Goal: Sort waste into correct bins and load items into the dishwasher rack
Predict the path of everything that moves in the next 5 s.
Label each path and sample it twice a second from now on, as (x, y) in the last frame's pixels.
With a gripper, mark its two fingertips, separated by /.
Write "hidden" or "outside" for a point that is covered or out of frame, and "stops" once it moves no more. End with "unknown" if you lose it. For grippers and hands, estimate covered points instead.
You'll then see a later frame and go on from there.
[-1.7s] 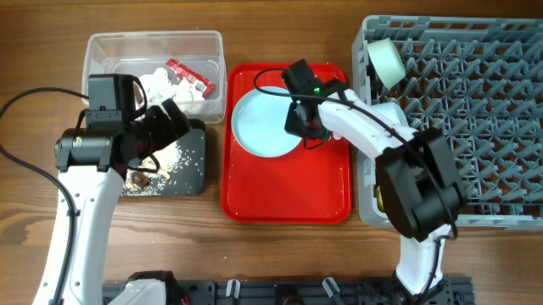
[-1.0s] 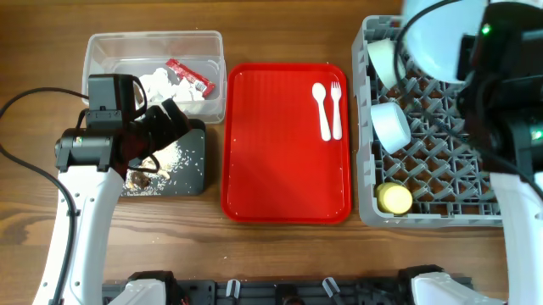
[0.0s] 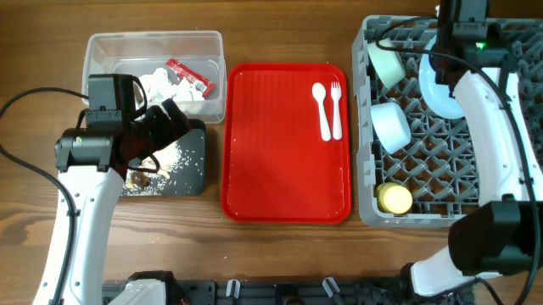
light blue plate: (446, 76) (444, 80) (441, 87) (441, 95) stops
robot's right gripper: (489, 54)/(490, 54) (489, 58)/(489, 58) (478, 64)/(497, 58) (449, 65)/(499, 50) (389, 57)/(441, 45) (316, 72)/(347, 74) (309, 96)/(328, 98) (311, 91)/(328, 93) (316, 87)/(320, 88) (318, 90)/(318, 90) (325, 91)/(326, 91)

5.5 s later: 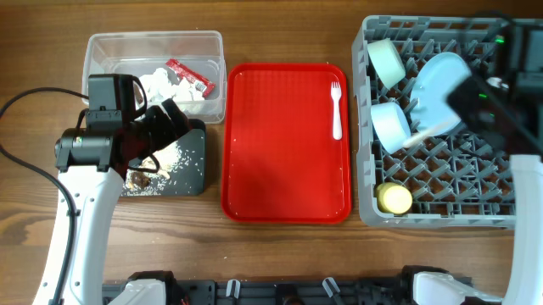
white plastic spoon: (435, 130) (452, 142) (441, 169) stops
white plastic fork: (336, 110) (336, 110) (336, 110) (336, 110) (336, 110) (336, 110) (329, 112) (305, 117) (301, 121) (298, 122) (297, 122)
robot's right gripper: (471, 105)/(472, 105) (491, 132)/(492, 134) (450, 94)/(477, 119) (323, 85)/(357, 87) (316, 95)/(345, 98) (318, 91)/(343, 95) (312, 101)/(329, 104) (307, 109)/(308, 110) (311, 114)/(311, 114) (300, 92)/(317, 95) (293, 100)/(308, 103)

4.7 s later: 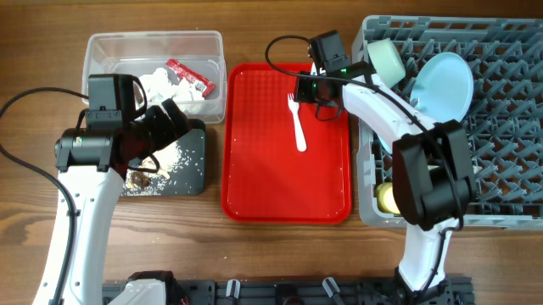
white plastic fork: (297, 122) (297, 122) (296, 124) (306, 130) (346, 128) (399, 141) (427, 170) (437, 180) stops
robot's right gripper: (296, 92)/(311, 94) (289, 102)/(303, 104) (288, 100)/(295, 101) (291, 106)/(292, 106) (333, 81)/(334, 81) (494, 133)/(495, 134) (496, 157)/(492, 180) (488, 95)/(512, 139) (433, 162)/(479, 183) (427, 151)/(485, 149) (377, 156)/(424, 138)

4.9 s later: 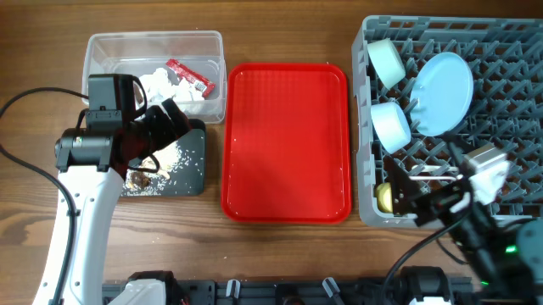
robot's left gripper: (149, 143)/(186, 119) (149, 143)/(186, 119) (149, 143)/(186, 119) (149, 143)/(186, 119) (149, 143)/(186, 119) (143, 129)/(180, 106) (147, 132)/(191, 133) (155, 157)/(197, 163) (158, 159)/(199, 165) stops
robot's right gripper: (386, 155)/(439, 133) (376, 153)/(417, 147) (388, 152)/(424, 156) (376, 158)/(421, 152) stops

